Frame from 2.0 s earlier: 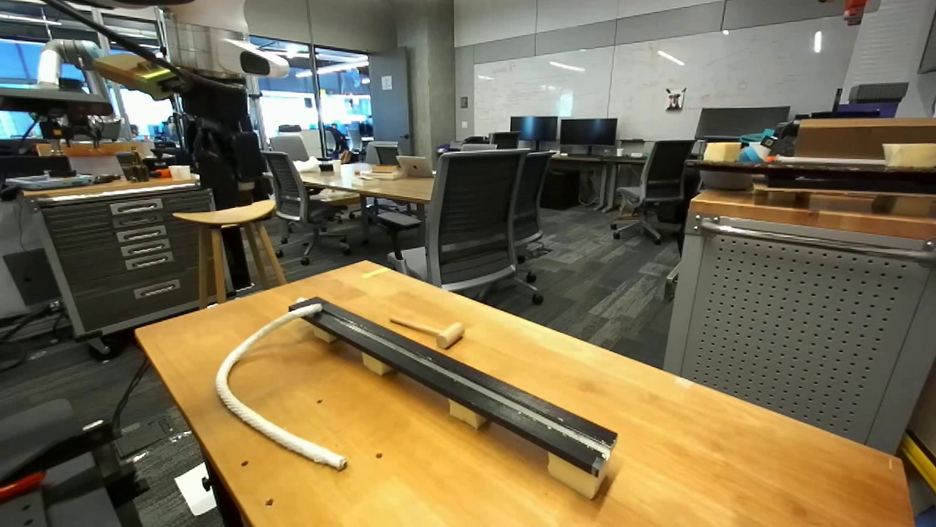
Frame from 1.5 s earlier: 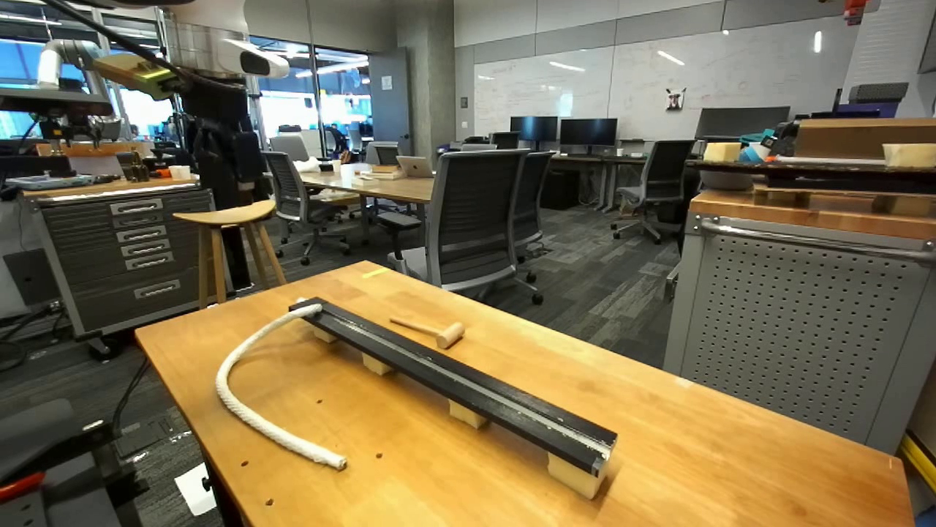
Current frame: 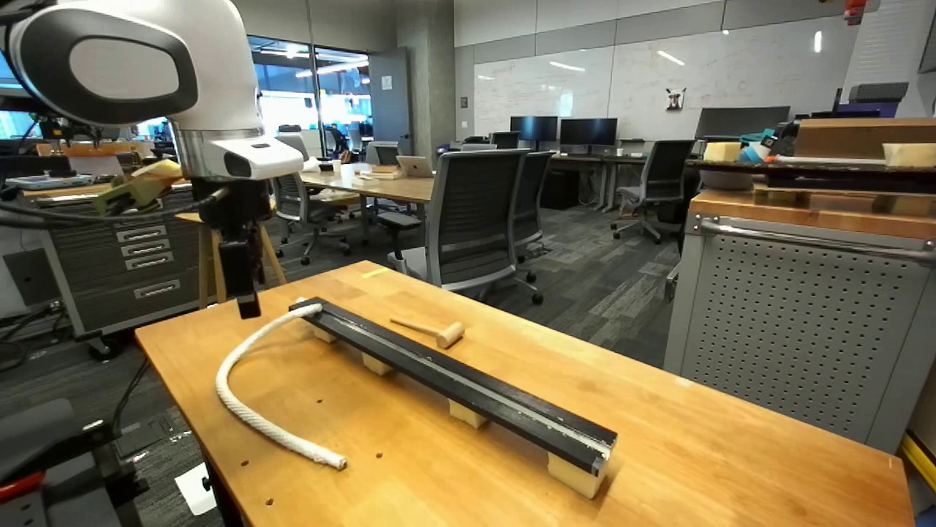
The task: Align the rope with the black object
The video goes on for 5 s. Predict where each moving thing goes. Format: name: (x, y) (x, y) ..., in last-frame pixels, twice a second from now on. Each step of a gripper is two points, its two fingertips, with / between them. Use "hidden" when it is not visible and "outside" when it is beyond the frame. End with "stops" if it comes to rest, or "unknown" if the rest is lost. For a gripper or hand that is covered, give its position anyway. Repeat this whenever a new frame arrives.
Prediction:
white rope: (263, 395) (263, 395) (263, 395) (263, 395) (263, 395) (264, 395) (267, 392) (271, 388) (283, 384) (309, 384) (354, 375)
gripper: (253, 314)/(256, 285) (275, 368)/(293, 331) (283, 420)/(313, 375) (282, 448)/(321, 401) (296, 463)/(335, 417) (312, 469)/(336, 439) (331, 457)/(336, 452) (335, 446)/(340, 440) (358, 425)/(362, 419) (393, 422)/(397, 416) (448, 386)/(451, 380)

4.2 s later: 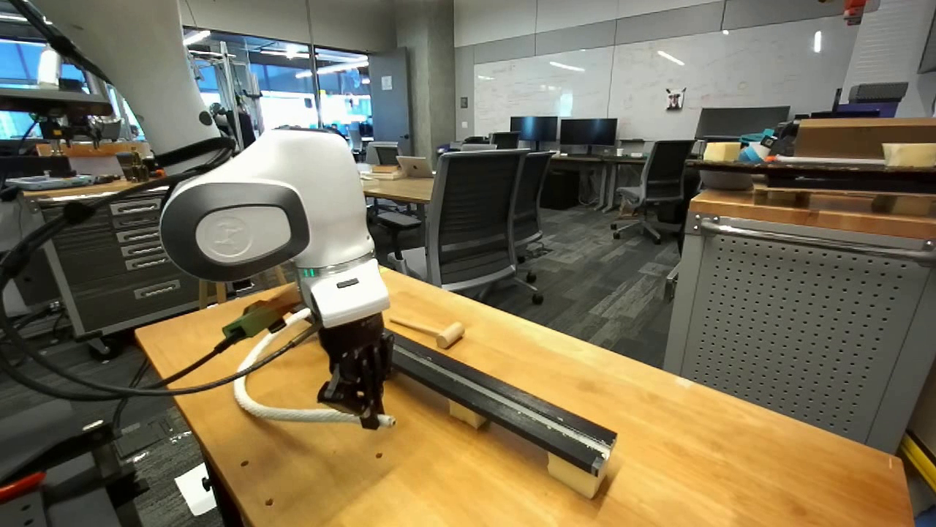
white rope: (291, 384) (322, 383) (374, 370) (413, 354) (442, 345) (448, 358) (450, 368) (449, 379) (456, 375) stops
gripper: (372, 425)/(376, 419) (413, 412)/(416, 406) (467, 368)/(469, 362) (513, 348)/(516, 343) (550, 360)/(552, 355) (561, 386)/(563, 381) (567, 409)/(569, 404) (563, 436)/(565, 431) (573, 437)/(575, 431) (584, 429)/(586, 424) (587, 421)/(589, 416)

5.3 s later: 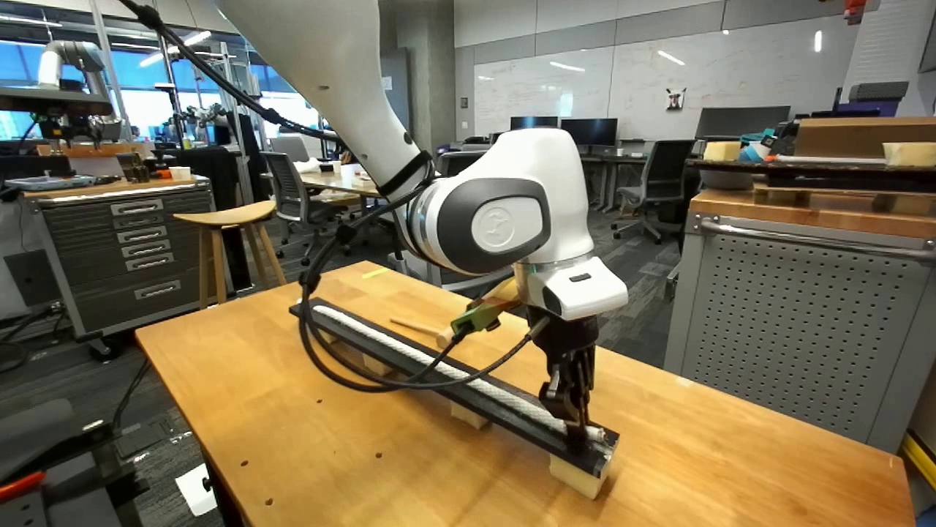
gripper: (579, 438)/(581, 432) (564, 445)/(567, 440) (569, 438)/(572, 433) (574, 435)/(576, 429) (578, 440)/(580, 435) (581, 438)/(583, 432) (579, 445)/(589, 419) (583, 433)/(601, 384) (535, 348)/(540, 308) (460, 291)/(453, 262) (402, 282)/(387, 261)

